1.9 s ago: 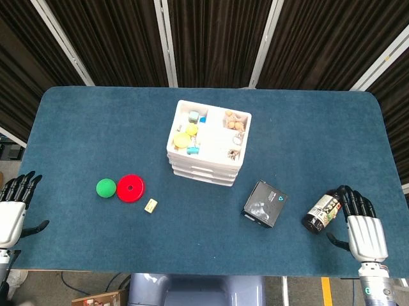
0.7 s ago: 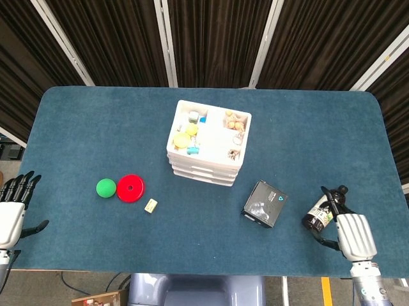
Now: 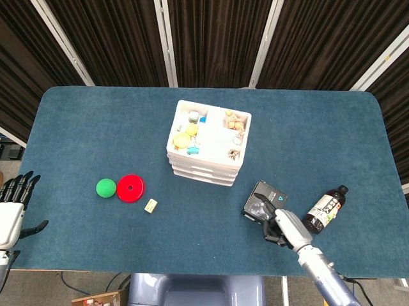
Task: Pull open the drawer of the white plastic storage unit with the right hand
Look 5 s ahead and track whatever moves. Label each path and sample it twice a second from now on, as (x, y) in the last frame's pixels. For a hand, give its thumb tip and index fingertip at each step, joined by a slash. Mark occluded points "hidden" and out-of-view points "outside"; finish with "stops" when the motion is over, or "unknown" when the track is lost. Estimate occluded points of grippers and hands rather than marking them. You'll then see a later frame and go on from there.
white plastic drawer storage unit: (208, 143) (208, 143) (208, 143) (208, 143) (208, 143) (208, 143) (208, 143) (206, 144) (201, 148) (195, 154) (190, 159)
right hand: (265, 222)/(254, 194) (236, 214)/(229, 187) (220, 201)/(214, 176) (211, 199)/(207, 174) (203, 196)/(202, 170) (196, 191)/(197, 167) (195, 188)/(194, 167) (191, 186)/(190, 167) (184, 189)/(181, 171) (179, 199)/(174, 181) (174, 211)/(169, 192)

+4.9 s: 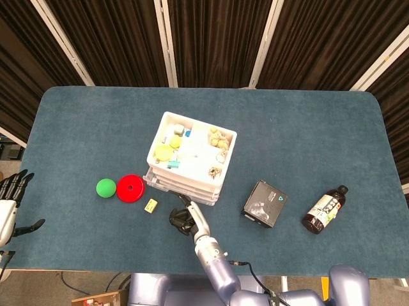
right hand: (174, 210)/(169, 191) (172, 218)/(171, 195) (174, 224)/(174, 200) (179, 234)/(174, 213) (181, 240)/(173, 223) (188, 241)/(177, 228) (195, 238)/(182, 228) (199, 228)/(185, 215) (194, 215)/(181, 191) (195, 215)/(184, 190) (195, 217)/(183, 197)

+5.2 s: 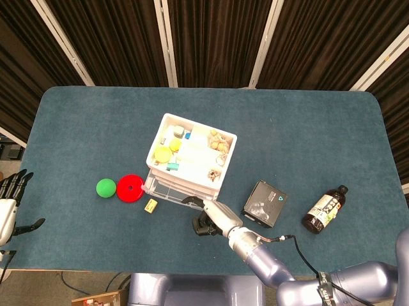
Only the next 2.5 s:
right hand: (195, 219)/(181, 202) (197, 229)/(183, 212) (195, 234)/(182, 214) (199, 239)/(194, 200) (232, 226)/(228, 185) (260, 219)/(258, 176)

